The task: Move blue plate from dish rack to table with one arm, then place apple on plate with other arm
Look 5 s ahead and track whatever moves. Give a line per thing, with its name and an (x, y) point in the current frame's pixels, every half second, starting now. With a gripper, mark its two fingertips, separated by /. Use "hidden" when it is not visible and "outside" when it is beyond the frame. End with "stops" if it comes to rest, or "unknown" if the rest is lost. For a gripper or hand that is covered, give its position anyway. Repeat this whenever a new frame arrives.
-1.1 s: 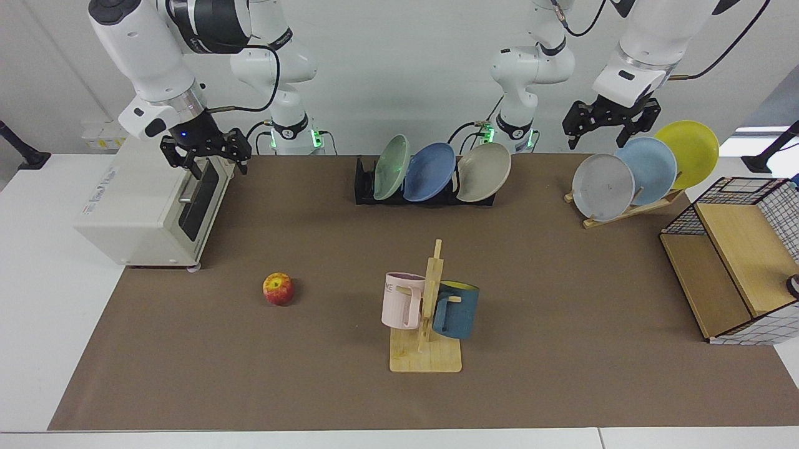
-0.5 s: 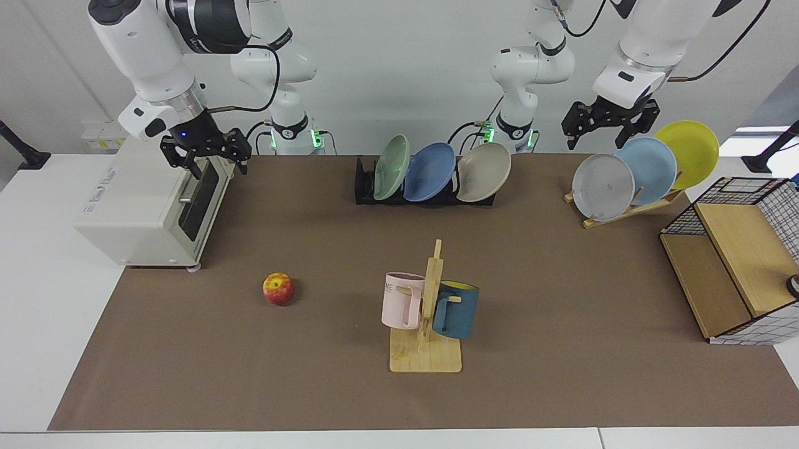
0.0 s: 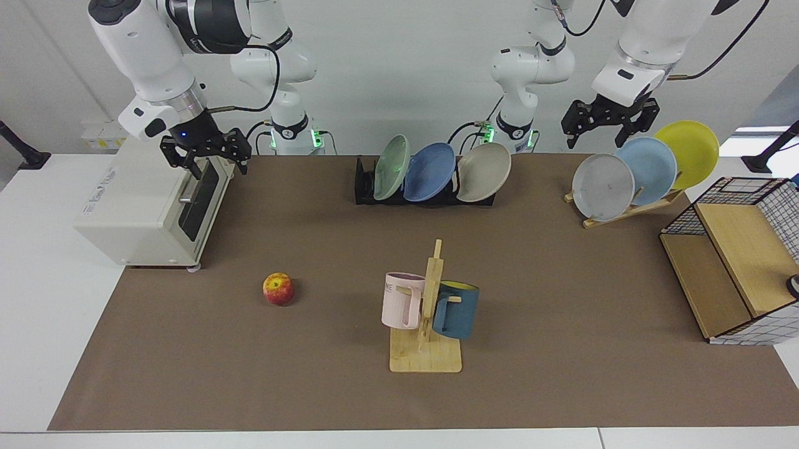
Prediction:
blue plate: (429, 172) (429, 172) (429, 172) (429, 172) (429, 172) (429, 172) (432, 170) (441, 167) (449, 184) (446, 223) (431, 245)
red apple: (278, 288) (278, 288) (278, 288) (278, 288) (278, 288) (278, 288) (278, 289) (277, 291) (274, 284) (275, 270) (298, 264)
robot's left gripper: (572, 145)/(617, 143) (560, 140)/(604, 141) (523, 140)/(562, 149) (474, 154)/(507, 166) (448, 158)/(477, 170) (435, 171)/(462, 179) (441, 172)/(446, 174) (458, 165)/(462, 166) (480, 187)/(484, 188) (465, 226)/(469, 228) (452, 247)/(456, 248)
robot's right gripper: (202, 178)/(245, 174) (175, 148)/(223, 143) (174, 153)/(223, 149) (195, 210)/(239, 209) (240, 271)/(280, 266) (253, 295)/(289, 291) (261, 297)/(297, 293) (267, 299)/(294, 296) (265, 300)/(292, 297) (264, 278)/(293, 274) (286, 272)/(315, 269)

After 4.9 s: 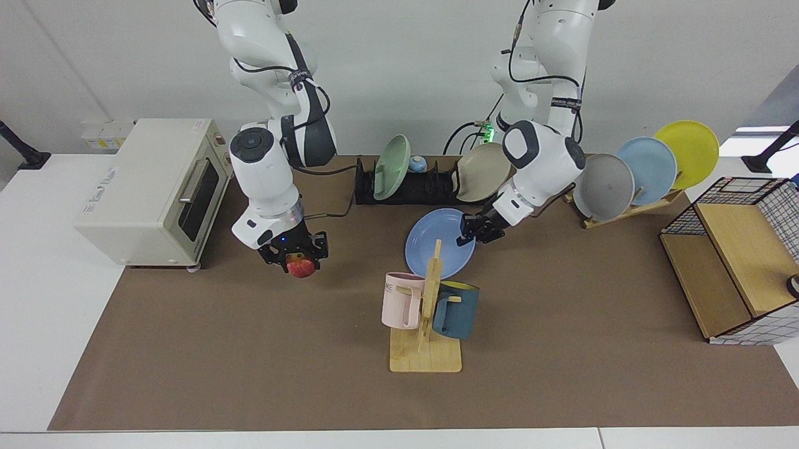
blue plate: (439, 243) (409, 249) stops
red apple: (300, 263) (292, 266) (329, 249) (393, 218) (406, 224) (410, 234) stops
robot's left gripper: (460, 244)/(463, 245) (436, 244)/(449, 248) (437, 234)/(453, 239) (498, 187)/(520, 191) (540, 166)/(582, 167) (547, 170)/(591, 171) (550, 166)/(595, 167) (555, 153)/(600, 153) (557, 148)/(602, 148) stops
robot's right gripper: (290, 272)/(318, 269) (282, 273)/(310, 270) (319, 256)/(347, 255) (383, 221)/(410, 220) (402, 237)/(428, 235) (401, 245)/(425, 244) (396, 246)/(426, 244) (352, 240)/(390, 239) (250, 226)/(292, 219) (210, 186)/(252, 183) (211, 186)/(253, 183)

